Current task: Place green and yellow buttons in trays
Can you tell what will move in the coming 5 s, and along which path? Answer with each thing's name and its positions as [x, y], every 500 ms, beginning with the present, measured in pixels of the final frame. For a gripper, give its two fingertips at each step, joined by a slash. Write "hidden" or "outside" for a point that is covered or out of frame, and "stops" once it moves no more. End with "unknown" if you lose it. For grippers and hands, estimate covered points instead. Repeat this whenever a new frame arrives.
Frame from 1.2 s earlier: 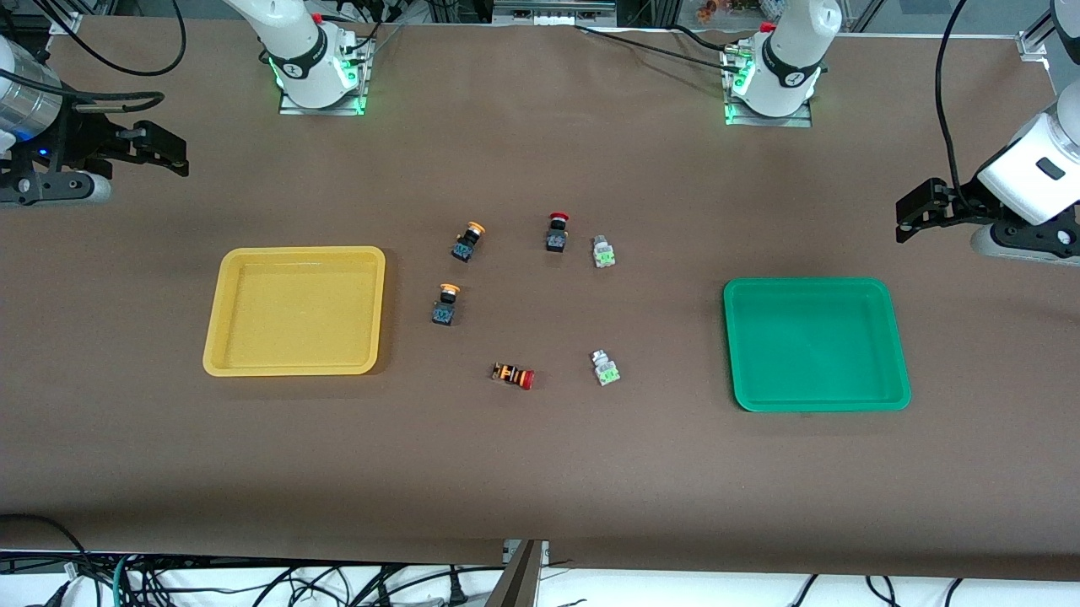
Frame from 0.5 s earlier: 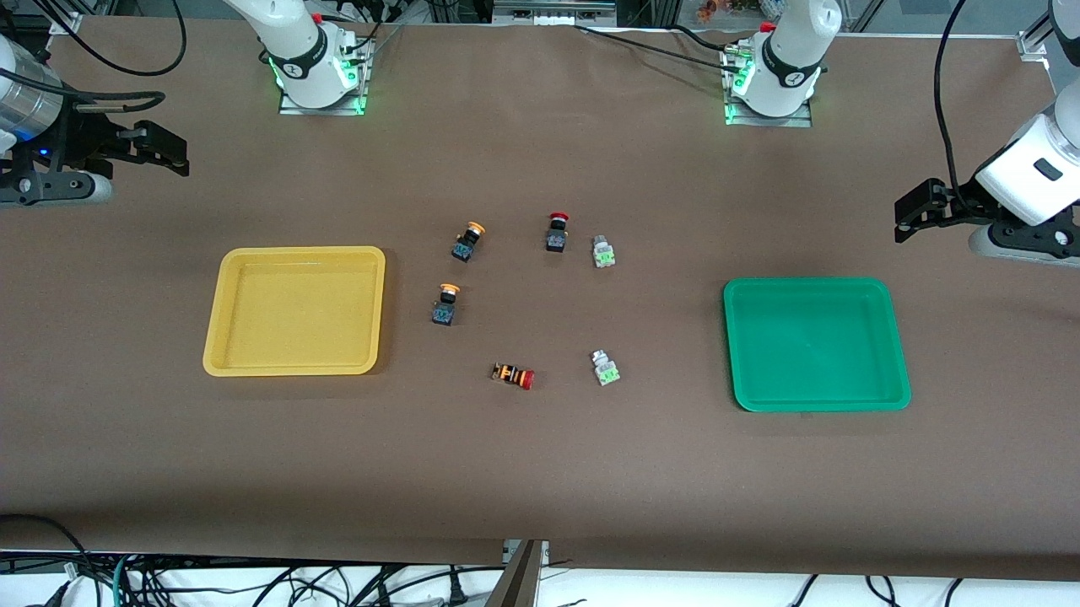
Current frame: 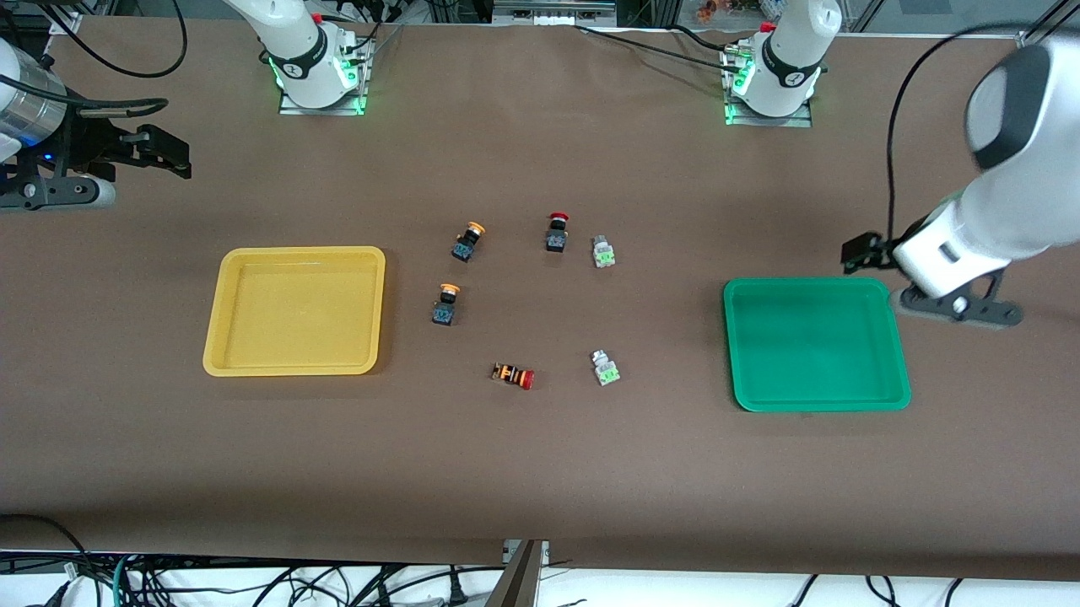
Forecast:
yellow-capped black button: [467, 241] [467, 241] [467, 241] [467, 241] [467, 241] [467, 241] [467, 242] [467, 243] [388, 256] [285, 285] [273, 292]
green and white button: [604, 368] [604, 368] [604, 368] [604, 368] [604, 368] hidden hidden hidden hidden hidden [788, 334]
robot's left gripper: [848, 268]/[911, 278] [757, 327]/[812, 327] [675, 389]/[725, 383] [600, 384]/[646, 381] [578, 376]/[620, 365] [584, 376]/[626, 367] [597, 378]/[620, 375] [623, 381]/[643, 378] [745, 377]/[767, 380] [778, 346]/[798, 352] [768, 340]/[801, 349]
robot's right gripper: [117, 175]/[186, 172] [135, 186]/[202, 182] [213, 238]/[270, 231] [335, 256]/[383, 263] [419, 254]/[460, 270] [444, 252]/[483, 266] [444, 241]/[479, 256] [459, 242]/[476, 250] [367, 262]/[387, 267] [271, 288]/[292, 288] [258, 297]/[284, 295]

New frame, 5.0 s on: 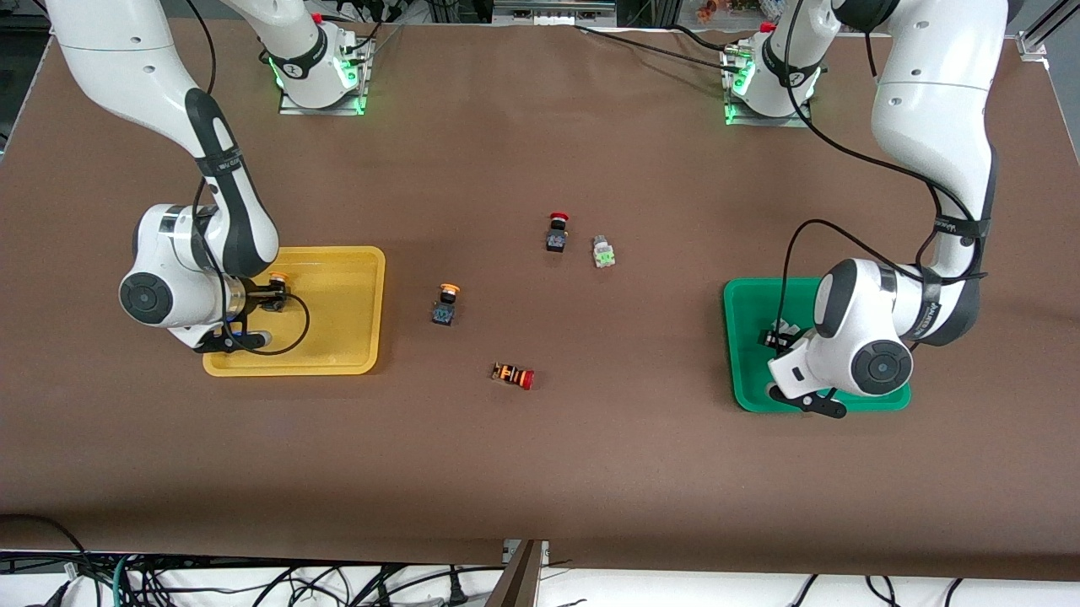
yellow-capped black button: [445, 303] [445, 303] [445, 303] [445, 303] [443, 304] [416, 305] [318, 302] stops
green and white button: [602, 251] [602, 251] [602, 251] [602, 251] hidden hidden hidden hidden [829, 336] stops
robot's left gripper: [767, 340]/[801, 349] [665, 307]/[713, 309] [598, 274]/[640, 274] [578, 252]/[616, 251] [590, 253]/[608, 252] [669, 282]/[690, 282] [799, 321]/[821, 327] [832, 327]/[850, 337] [819, 334]/[852, 354] [846, 316]/[903, 343] [885, 270]/[957, 284]
robot's right gripper: [258, 297]/[284, 295] [289, 305]/[334, 302] [377, 298]/[420, 305] [415, 300]/[456, 310] [429, 307]/[456, 313] [419, 307]/[437, 311] [311, 307]/[330, 306] [303, 301]/[321, 300] [255, 294]/[304, 290] [158, 218]/[221, 211] [123, 174]/[193, 166]

